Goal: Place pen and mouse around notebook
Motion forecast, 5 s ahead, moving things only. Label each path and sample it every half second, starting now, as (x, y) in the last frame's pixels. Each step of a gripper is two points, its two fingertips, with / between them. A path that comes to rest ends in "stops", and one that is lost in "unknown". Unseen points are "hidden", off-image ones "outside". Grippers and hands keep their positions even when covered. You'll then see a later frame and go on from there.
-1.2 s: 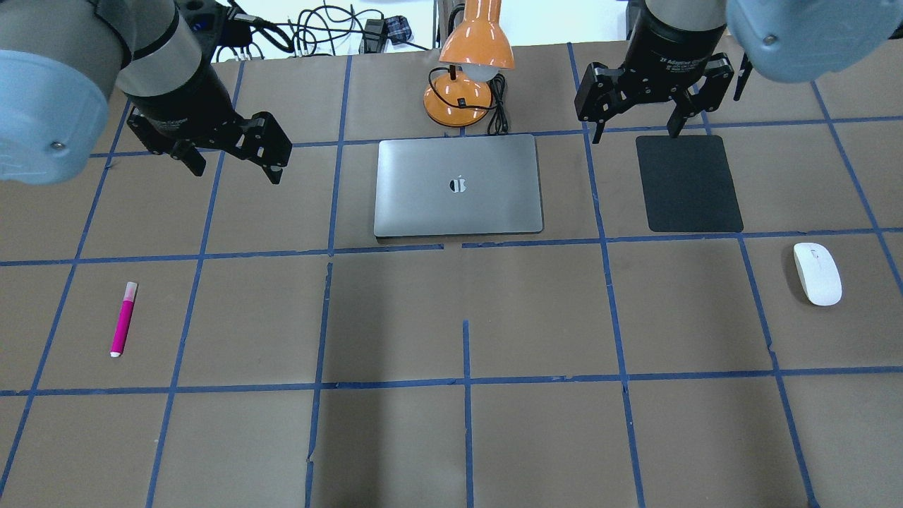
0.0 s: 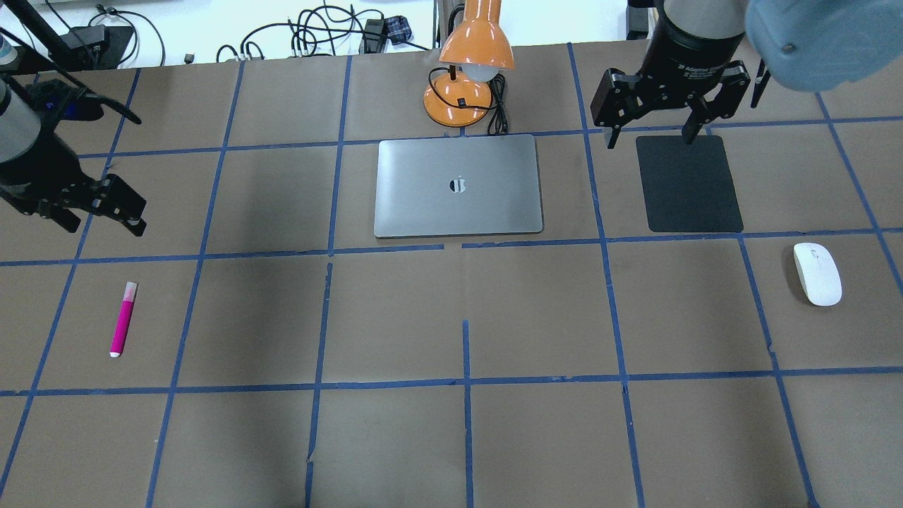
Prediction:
pink pen: (123, 319) (123, 319) (123, 319) (123, 319) (122, 318) (123, 314) (145, 299) (194, 278) (319, 253) (433, 266) (456, 281)
white computer mouse: (817, 272) (817, 272) (817, 272) (817, 272) (817, 273) (816, 271) (802, 253) (771, 223) (709, 179) (698, 183) (696, 183)
robot's left gripper: (82, 227)/(143, 230) (74, 289)/(124, 297) (105, 306)/(149, 312) (102, 315)/(146, 315) (114, 318)/(142, 317) (120, 315)/(129, 314) (130, 302)/(139, 299) (221, 270)/(229, 264) (348, 246)/(353, 238) (434, 271)/(436, 263) (449, 287)/(450, 279)
robot's right gripper: (611, 143)/(682, 140) (700, 167)/(764, 164) (775, 230)/(830, 222) (786, 262)/(837, 254) (790, 276)/(840, 266) (791, 277)/(837, 268) (790, 260)/(823, 254) (717, 197)/(751, 193) (684, 176)/(715, 174) (677, 181)/(718, 177) (678, 166)/(728, 161)

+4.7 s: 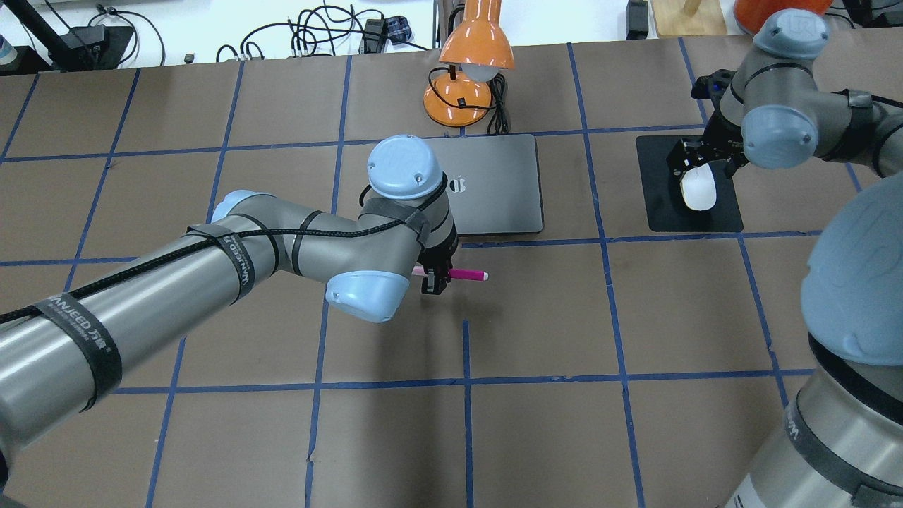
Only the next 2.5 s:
pink pen: (450, 274) (459, 286) (463, 293) stops
robot's left gripper: (444, 279)/(445, 270) (453, 291)/(454, 283) (457, 298)/(458, 288) (441, 289)/(448, 248) (360, 250)/(405, 210) (247, 201)/(315, 183)
robot's right gripper: (677, 178)/(724, 174) (666, 159)/(719, 152) (625, 161)/(689, 155) (613, 166)/(686, 162) (614, 153)/(687, 150) (601, 140)/(678, 133)

